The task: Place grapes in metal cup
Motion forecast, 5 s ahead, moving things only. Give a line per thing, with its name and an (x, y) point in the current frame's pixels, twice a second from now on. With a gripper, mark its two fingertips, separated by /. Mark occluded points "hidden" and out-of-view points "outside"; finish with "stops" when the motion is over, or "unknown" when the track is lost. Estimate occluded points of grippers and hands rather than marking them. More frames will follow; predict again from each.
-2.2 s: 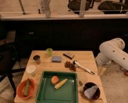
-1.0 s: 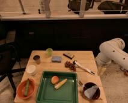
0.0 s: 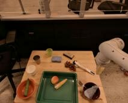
robot's right gripper: (98, 74)/(95, 59) (82, 67)/(83, 54) (74, 64)/(79, 52) (73, 64)/(79, 53) (70, 65)/(77, 55) (67, 66)/(74, 56) (66, 65)/(71, 56) (65, 67)/(70, 58) (66, 69)/(71, 60) (66, 69)/(70, 62) (67, 67)/(68, 65)

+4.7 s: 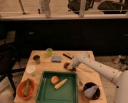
bunch of red grapes: (70, 67) (69, 65) (68, 63) (61, 57) (60, 57) (59, 57) (52, 56) (46, 56) (42, 55) (38, 55) (36, 56)
robot's right gripper: (67, 69)/(69, 64) (67, 66)/(67, 65) (67, 61)/(67, 61) (61, 57)/(61, 57) (59, 57)/(60, 56) (59, 57)/(60, 56) (51, 56)/(51, 55) (45, 55)/(45, 54) (41, 54)/(41, 53) (38, 54)/(38, 54) (36, 56)/(36, 55)

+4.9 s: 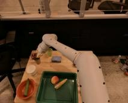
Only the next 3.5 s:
robot's right gripper: (36, 56)/(36, 55) (35, 56)/(35, 55) (34, 56)/(34, 55) (36, 58)/(35, 55) (36, 58)/(35, 55) (36, 58)/(35, 55) (36, 59)/(35, 54) (37, 61)/(35, 51)

